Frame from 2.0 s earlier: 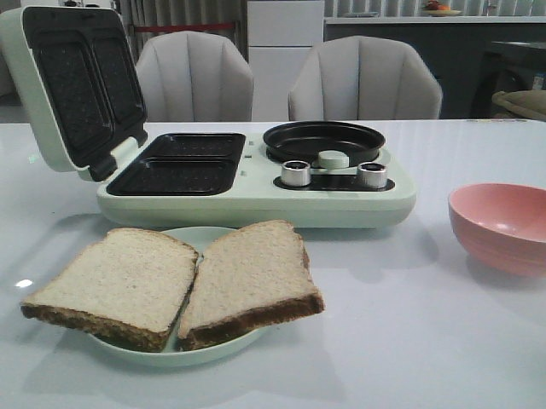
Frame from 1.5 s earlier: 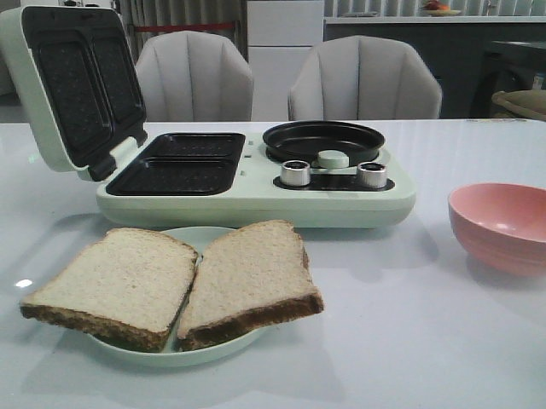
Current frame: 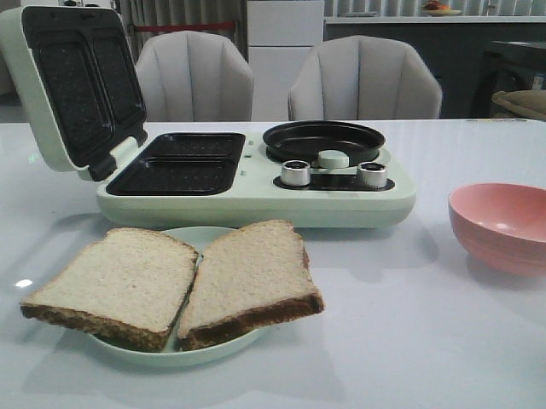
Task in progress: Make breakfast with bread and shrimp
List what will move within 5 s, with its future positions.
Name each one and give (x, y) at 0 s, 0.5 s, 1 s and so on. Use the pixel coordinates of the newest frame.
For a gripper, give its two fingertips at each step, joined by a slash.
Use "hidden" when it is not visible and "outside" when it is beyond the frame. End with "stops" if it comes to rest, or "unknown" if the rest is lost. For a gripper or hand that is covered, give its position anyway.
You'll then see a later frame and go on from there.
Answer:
bread slice: (115, 287) (115, 287) (115, 287) (115, 287) (115, 287) (117, 287) (123, 277) (129, 252) (120, 188) (151, 101) (183, 34)
robot's left gripper: outside outside outside outside (24, 253)/outside (55, 283)/(22, 356) (81, 282)/(55, 335) (69, 264)/(61, 285) (55, 169)/(52, 190) (92, 31)/(93, 51) (139, 0)/(141, 17)

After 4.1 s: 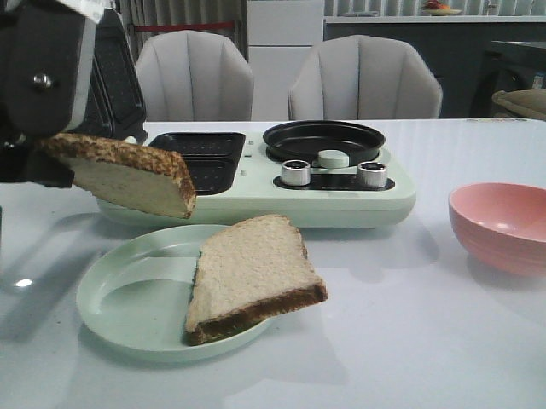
bread slice: (119, 174) (157, 87) (185, 34) (194, 65) (197, 112) (198, 123) (199, 134) (198, 139) (199, 140) (205, 140) (203, 145)
robot's left gripper: (58, 153)/(55, 174) (98, 23)/(99, 42) (143, 2)/(146, 18) (163, 44)/(165, 57) (165, 106)/(167, 117) (157, 131)/(159, 142) (165, 146)/(167, 156) (169, 137)/(175, 161) (149, 122)/(169, 155) (142, 99)/(168, 132) (113, 50)/(148, 82)

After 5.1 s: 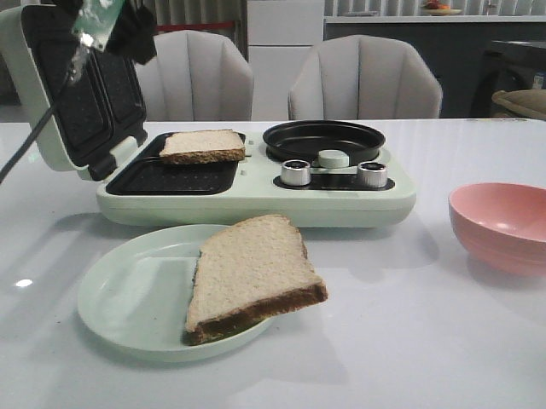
robot's left gripper: (105, 22)/(143, 54) outside outside outside stops
robot's right gripper: outside outside outside outside outside outside outside outside outside (391, 99)/(446, 123) (310, 197)/(356, 217)

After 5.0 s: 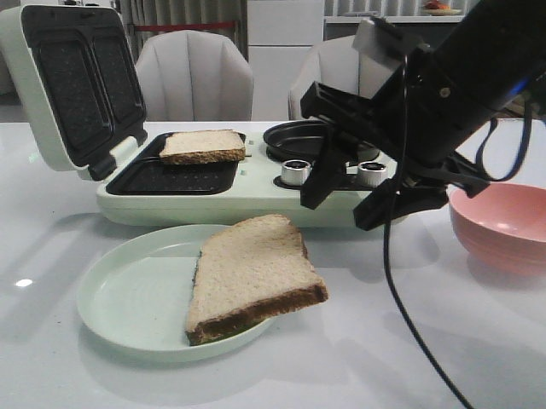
bread slice: (253, 279) (253, 279) (251, 278) (224, 222) (197, 167) (176, 126) (176, 142) (176, 159) stops
robot's right gripper: (310, 196)/(357, 217) (277, 227)/(317, 249) (270, 236)/(291, 249) (261, 146)/(281, 161) (203, 50)/(220, 69) (196, 87)/(213, 102) (176, 117)/(207, 134) (201, 77)/(237, 84) outside outside outside

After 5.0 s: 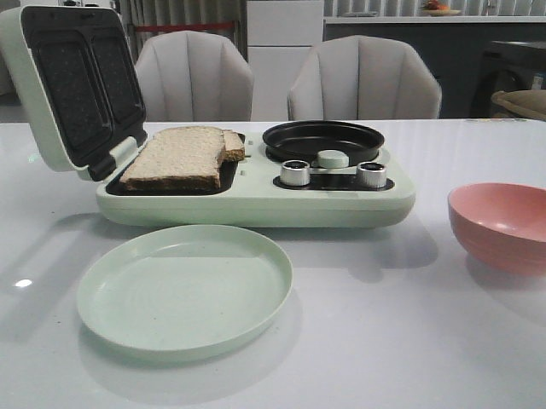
mint green sandwich maker lid: (74, 89) (74, 89) (74, 89) (74, 89) (74, 89) (74, 89) (74, 89) (74, 89) (74, 89) (77, 89) (138, 102)
robot's left gripper: outside outside outside outside outside outside outside outside (8, 50)/(25, 17) (44, 44)/(48, 25) (137, 29)/(143, 8)

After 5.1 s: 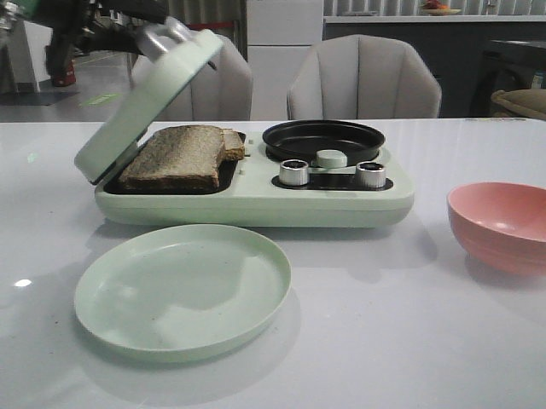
mint green sandwich maker lid: (148, 104) (177, 139) stops
robot's left gripper: (161, 39)/(168, 20) (227, 123)/(235, 120) (216, 91)/(224, 89) outside outside stops

